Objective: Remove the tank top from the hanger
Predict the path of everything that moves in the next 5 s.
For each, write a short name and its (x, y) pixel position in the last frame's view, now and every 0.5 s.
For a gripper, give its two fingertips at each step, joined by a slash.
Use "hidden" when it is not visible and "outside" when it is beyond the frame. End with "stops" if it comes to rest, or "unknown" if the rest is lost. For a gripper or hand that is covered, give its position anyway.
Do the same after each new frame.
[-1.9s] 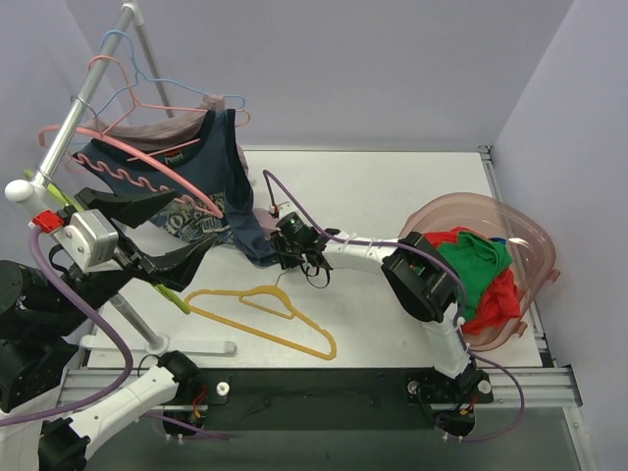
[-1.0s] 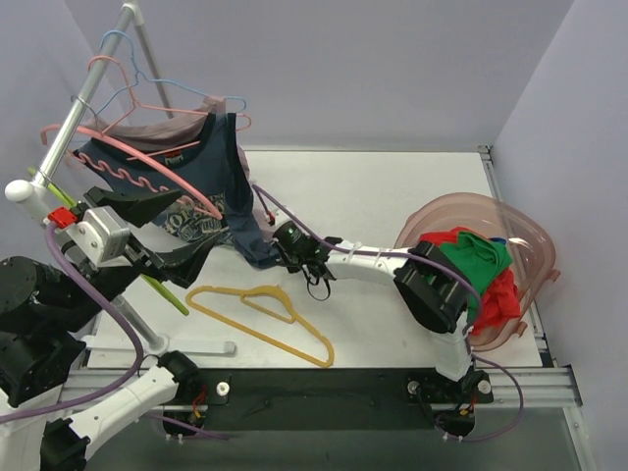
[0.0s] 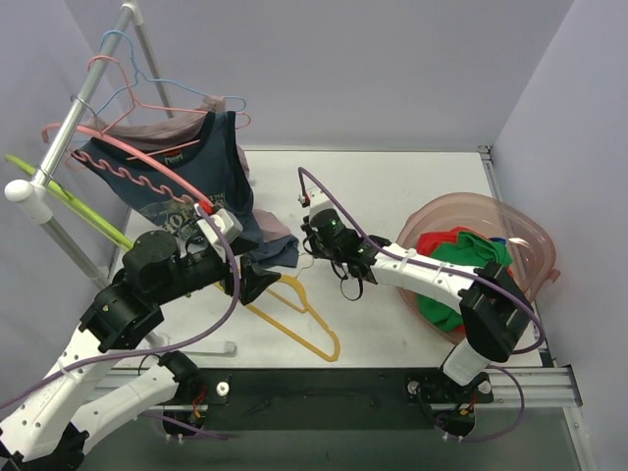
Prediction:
yellow hanger: (280, 307) (280, 307) (280, 307) (280, 307) (280, 307) (283, 307) (297, 306) (305, 305) stops
lime green hanger: (96, 228) (107, 237) (104, 242) (106, 244) (107, 244) (107, 243) (109, 241) (108, 240) (107, 237) (108, 233) (109, 228)
robot's left gripper: (259, 244)/(282, 273) (246, 224)/(273, 254) (222, 208)/(253, 245) (189, 192)/(225, 233) (178, 199)/(215, 241) (179, 199)/(217, 240) (199, 179)/(237, 213) (228, 163)/(263, 184) (256, 190)/(286, 207) (303, 228)/(327, 245) (313, 259)/(334, 258)
robot's right gripper: (313, 238)/(313, 238) (309, 245)/(311, 245) (300, 275)/(311, 272) (297, 287)/(308, 283) (298, 295)/(308, 291) (300, 298)/(303, 296) (318, 298)/(320, 297) (334, 283)/(334, 283) (347, 290)/(353, 289) (379, 281)/(385, 281) (395, 282)/(401, 281)

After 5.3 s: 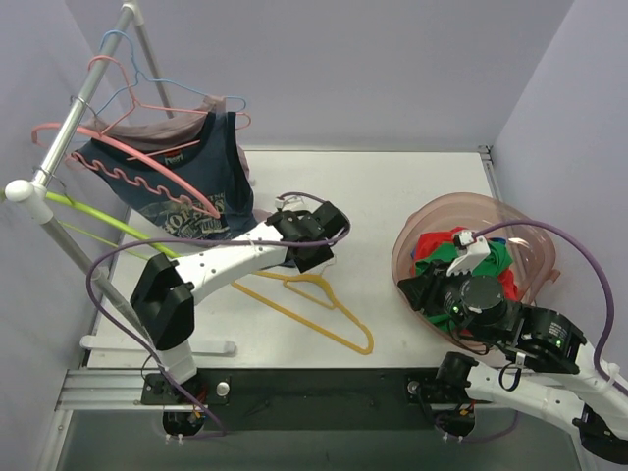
lime green hanger: (109, 225) (110, 220) (112, 213) (113, 208) (115, 207) (117, 208) (119, 207) (118, 207) (117, 212) stops
robot's left gripper: (310, 265)/(323, 258) (299, 284)/(312, 271) (296, 290)/(309, 276) (301, 278)/(308, 263) (304, 287)/(312, 271) (308, 285)/(317, 268) (309, 296)/(317, 281) (312, 292)/(315, 286) (310, 292)/(314, 286) (315, 281)/(318, 274) (309, 276)/(312, 268)
robot's right gripper: (399, 283)/(404, 282) (400, 282)/(406, 281) (401, 282)/(407, 281) (402, 283)/(407, 282) (404, 283)/(410, 282) (405, 284)/(410, 283) (407, 284)/(413, 283) (408, 284)/(414, 283) (389, 293)/(398, 291) (362, 321)/(377, 314) (351, 338)/(365, 331)

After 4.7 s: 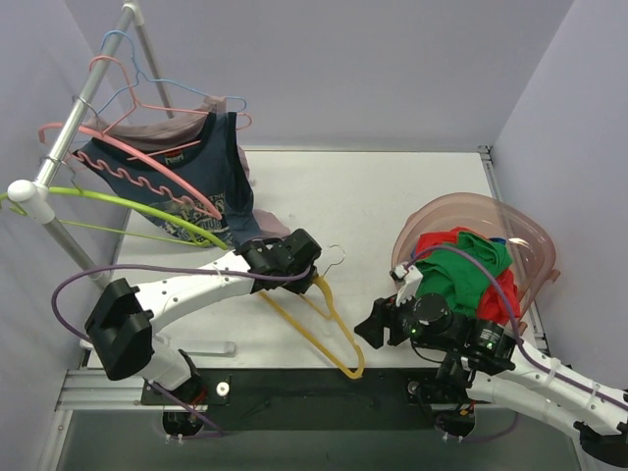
yellow hanger: (308, 310) (309, 302) (318, 293) (358, 270) (375, 239) (351, 207) (303, 183) (291, 173) (284, 166) (248, 159) (201, 151)
lime green hanger: (117, 214) (114, 218) (111, 222) (105, 227) (101, 230) (96, 232) (87, 232) (99, 215) (114, 196) (120, 191) (120, 191)
robot's left gripper: (311, 282)/(314, 274) (309, 274)/(312, 267) (314, 265)/(317, 257) (326, 259)/(338, 241) (334, 269)/(353, 269) (316, 282)/(333, 306) (301, 292)/(318, 320) (301, 251)/(319, 286) (293, 248)/(311, 286) (288, 286)/(298, 325) (291, 306)/(300, 343)
robot's right gripper: (356, 330)/(371, 322) (347, 343)/(358, 338) (352, 341)/(353, 340) (391, 308)/(391, 307) (414, 283)/(414, 282) (404, 246)/(405, 245) (360, 213)/(361, 212) (357, 206)/(358, 205) (355, 204)/(355, 204) (296, 182)/(297, 181) (253, 166)/(254, 165)

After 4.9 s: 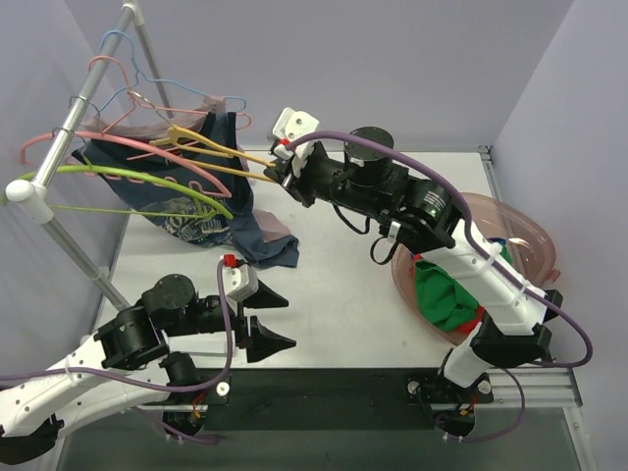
yellow hanger: (209, 154) (176, 142) (159, 135) (155, 141) (157, 148) (158, 154) (160, 156) stops
robot's left gripper: (289, 304)/(297, 342) (288, 309)/(297, 345) (274, 300)/(287, 335) (261, 286)/(277, 321) (226, 231)/(257, 262) (252, 163)/(288, 186) (196, 106)/(224, 107) (142, 90)/(164, 86) (127, 89)/(148, 86) (121, 89)/(143, 85) (111, 93)/(133, 89)
robot's right gripper: (264, 171)/(265, 170) (223, 155)/(223, 154) (208, 147)/(209, 146) (199, 161)/(199, 161) (216, 193)/(235, 166) (293, 211)/(323, 184) (324, 261)/(348, 230) (325, 264)/(349, 235) (314, 261)/(338, 233) stops

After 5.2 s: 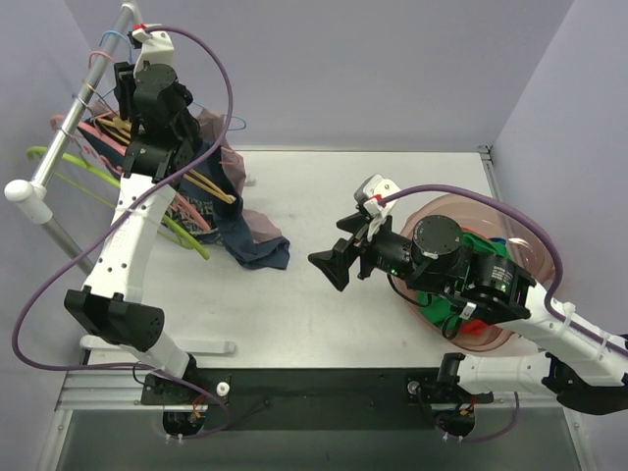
yellow hanger: (163, 157) (165, 155) (164, 169) (170, 194) (174, 208) (190, 254) (193, 291) (191, 313) stops
navy printed tank top: (192, 194) (192, 188) (189, 185) (198, 190) (202, 194) (203, 197) (208, 198) (216, 200) (227, 204) (232, 206) (271, 224)
thin pink wire hanger: (152, 130) (162, 117) (168, 114) (181, 126) (186, 137) (187, 145) (196, 152) (211, 156) (228, 156) (227, 159) (229, 163)
thick pink plastic hanger: (130, 171) (131, 169) (124, 172) (114, 186) (113, 191) (118, 185) (117, 180) (116, 177) (121, 180) stops
robot's left gripper: (113, 91)/(133, 88) (128, 81)/(132, 80) (132, 67)/(136, 66) (165, 84)/(169, 84) (174, 93)/(178, 93) (174, 103)/(179, 104) (184, 109)/(188, 110) (215, 115)/(219, 116) (231, 111)/(236, 112) stops
robot's right gripper: (310, 255)/(334, 226) (310, 253)/(334, 224) (310, 256)/(334, 225) (308, 255)/(334, 230) (302, 244)/(328, 225) (261, 217)/(283, 208) (242, 281)/(262, 263) (255, 257)/(278, 242) (256, 247)/(281, 233) (282, 231)/(282, 231) (339, 235)/(339, 235)

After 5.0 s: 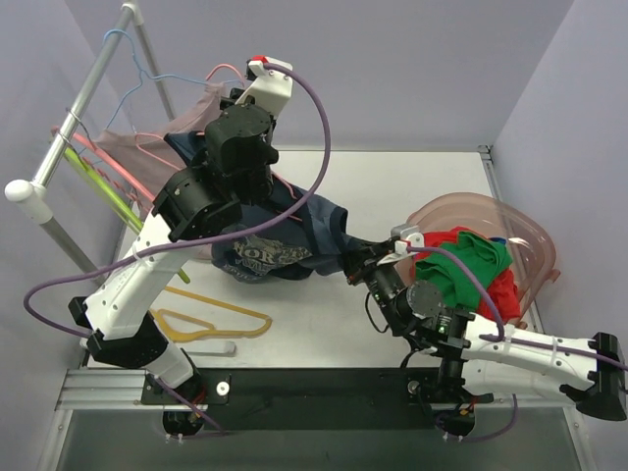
navy printed tank top: (271, 224) (282, 233) (296, 238) (319, 242) (338, 242) (399, 187) (474, 183) (478, 219) (467, 243) (454, 264) (452, 270)
thin pink wire hanger: (229, 163) (233, 167) (242, 186) (261, 220) (278, 262) (266, 269) (260, 264) (257, 257) (247, 233) (237, 205) (213, 187)
robot's left gripper: (227, 113)/(231, 114) (230, 115)/(234, 116) (234, 138)/(238, 139) (268, 165)/(272, 166) (283, 211)/(285, 213) (263, 211)/(266, 213) (258, 207)/(261, 209) (254, 202)/(256, 204) (243, 172)/(247, 174) (232, 151)/(236, 153) (208, 124)/(212, 125)
robot's right gripper: (339, 235)/(339, 235) (358, 246)/(358, 246) (371, 239)/(371, 239) (367, 227)/(367, 227) (382, 186)/(382, 186) (443, 107)/(443, 107) (572, 49)/(573, 49) (552, 63)/(552, 63) (487, 224)/(487, 224) (467, 272)/(484, 282) (449, 218)/(478, 228)

